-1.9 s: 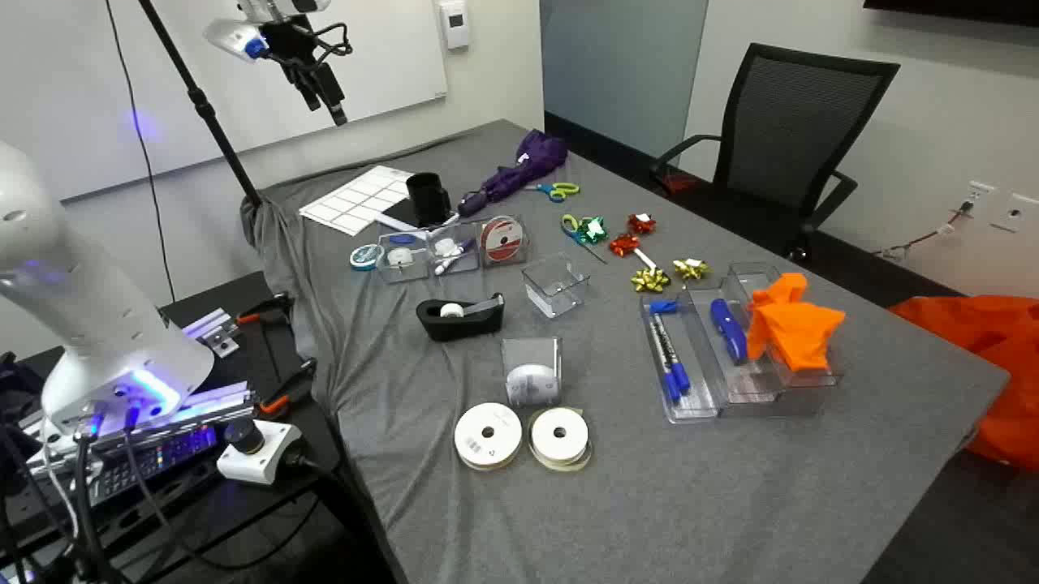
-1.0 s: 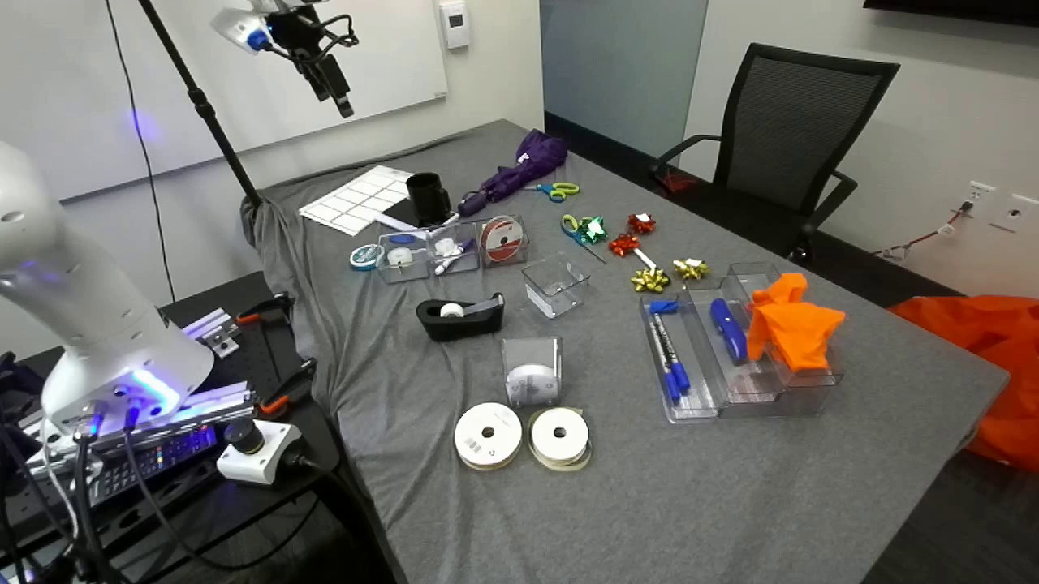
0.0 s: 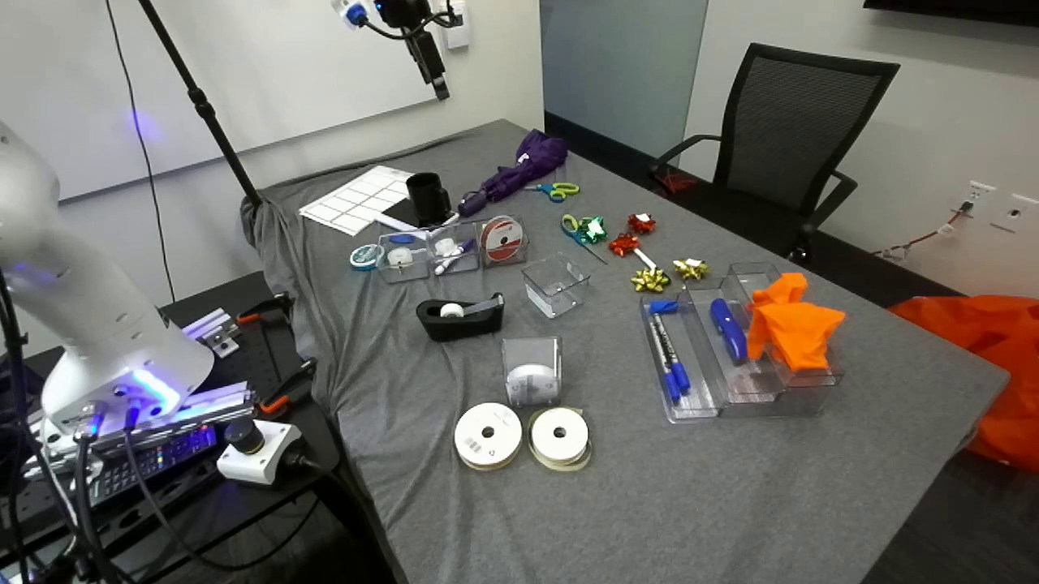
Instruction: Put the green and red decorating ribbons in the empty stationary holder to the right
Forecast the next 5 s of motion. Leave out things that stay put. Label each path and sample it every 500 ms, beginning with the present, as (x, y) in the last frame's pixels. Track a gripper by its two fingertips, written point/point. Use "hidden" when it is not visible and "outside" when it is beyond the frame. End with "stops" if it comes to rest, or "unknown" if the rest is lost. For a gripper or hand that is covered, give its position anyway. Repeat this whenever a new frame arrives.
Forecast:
gripper: (445, 94)/(431, 81) (456, 97)/(442, 86) (457, 87)/(441, 75) (500, 93)/(482, 76) (547, 126)/(529, 107) (590, 143)/(567, 126) (590, 145)/(568, 128) (590, 174)/(568, 158) (590, 211)/(571, 193) (594, 224)/(578, 207) (593, 233)/(581, 219)

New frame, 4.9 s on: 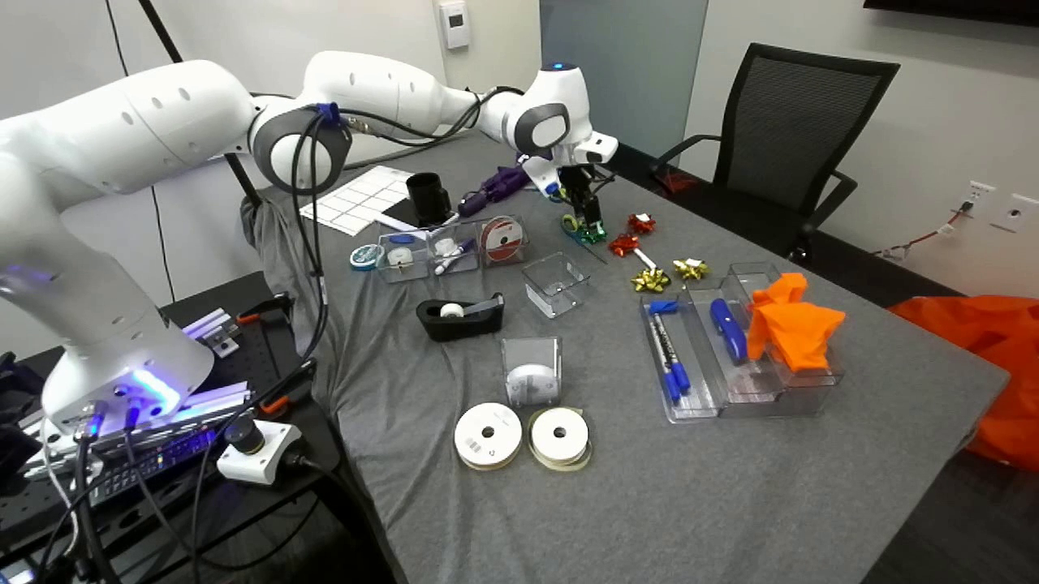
green ribbon bow: (593, 229) (595, 230) (598, 228) (599, 211) (589, 195) (572, 201) (564, 249) (561, 269) (558, 284) (555, 295) (555, 295)
gripper: (594, 232)/(580, 217) (591, 235)/(586, 229) (591, 226)/(591, 226) (593, 212)/(593, 212) (583, 190)/(582, 190) (568, 192)/(567, 191) (563, 241)/(562, 241) (560, 271)/(553, 269) (581, 242)/(556, 234) (608, 223)/(579, 209) (617, 247)/(591, 232)

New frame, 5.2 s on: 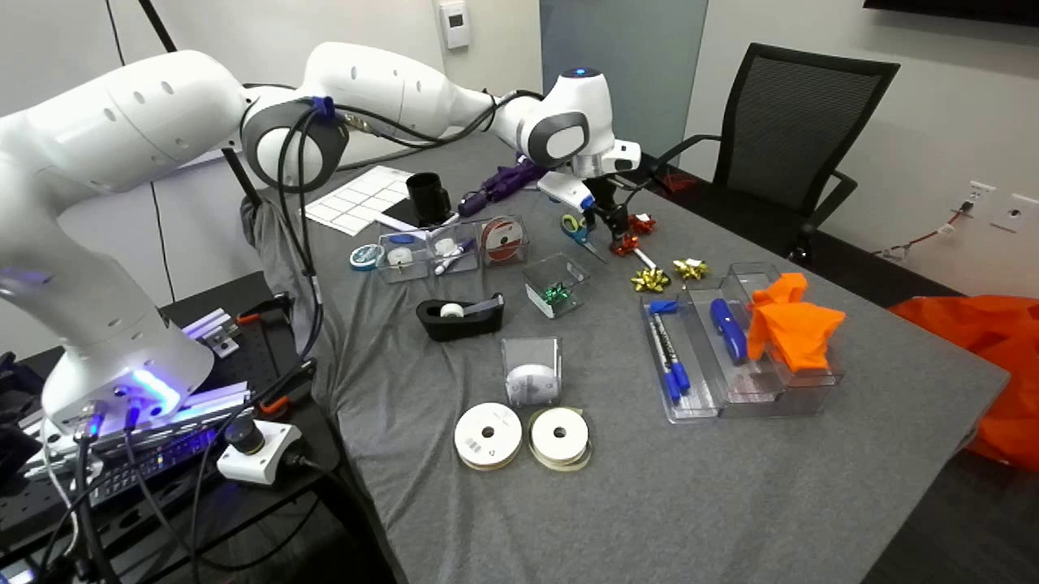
gripper: (618, 244)/(593, 230) (621, 239)/(595, 226) (620, 241)/(596, 227) (621, 246)/(600, 230) (623, 249)/(606, 233) (621, 248)/(614, 241) (619, 246)/(619, 246) (617, 240)/(617, 240) (614, 229)/(614, 229) (620, 229)/(612, 222) (627, 232)/(612, 218)

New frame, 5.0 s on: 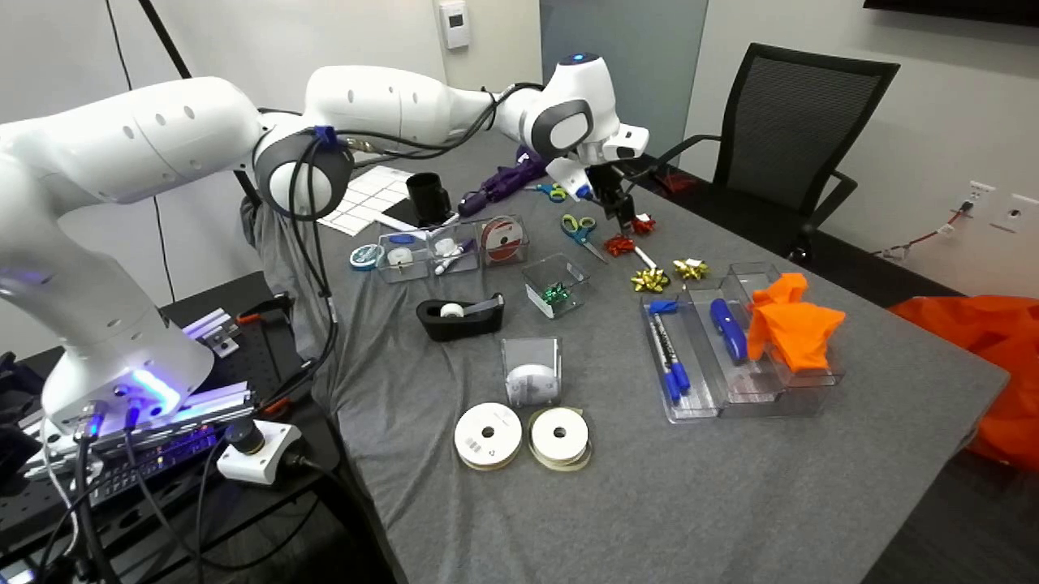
red ribbon bow: (620, 245) (620, 245) (620, 246) (620, 246) (620, 245) (622, 245) (625, 245) (627, 235) (625, 230) (625, 217) (627, 209)
gripper: (627, 232)/(612, 218) (627, 237)/(608, 219) (622, 245)/(604, 224) (619, 251)/(603, 229) (614, 249)/(609, 238) (613, 246)/(613, 246) (615, 244)/(615, 244) (618, 233)/(618, 233) (615, 230)/(615, 230) (618, 218)/(618, 218) (621, 211)/(620, 211)

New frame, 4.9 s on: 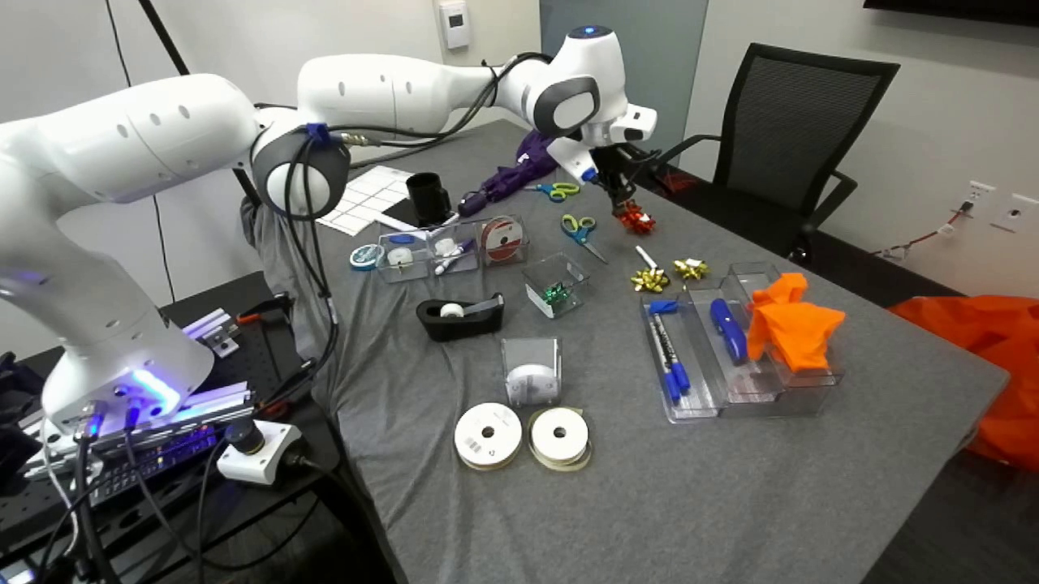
red ribbon bow: (627, 209) (627, 209) (611, 185) (602, 188) (595, 217) (581, 241) (565, 262) (550, 282) stops
gripper: (620, 212)/(620, 212) (620, 211)/(620, 211) (605, 186)/(604, 186) (595, 176)/(595, 176) (592, 211)/(592, 211) (573, 236)/(573, 236) (552, 252)/(551, 251) (552, 263)/(541, 256) (563, 233)/(537, 217) (563, 187)/(533, 170) (553, 146)/(521, 131)

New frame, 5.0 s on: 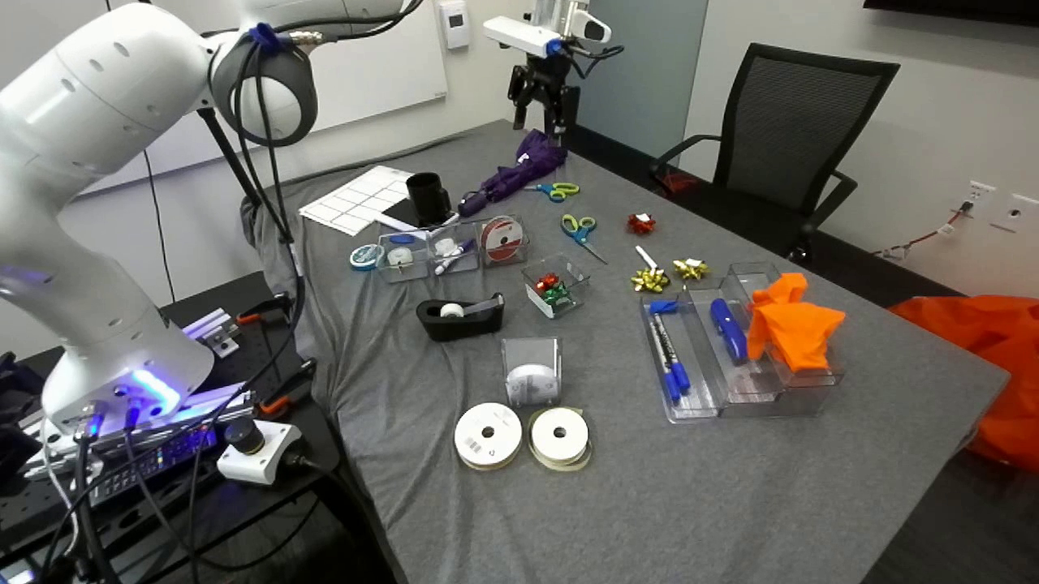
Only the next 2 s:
gripper: (553, 146)/(521, 131) (545, 136)/(512, 120) (550, 137)/(517, 122) (570, 162)/(543, 145) (590, 209)/(567, 192)

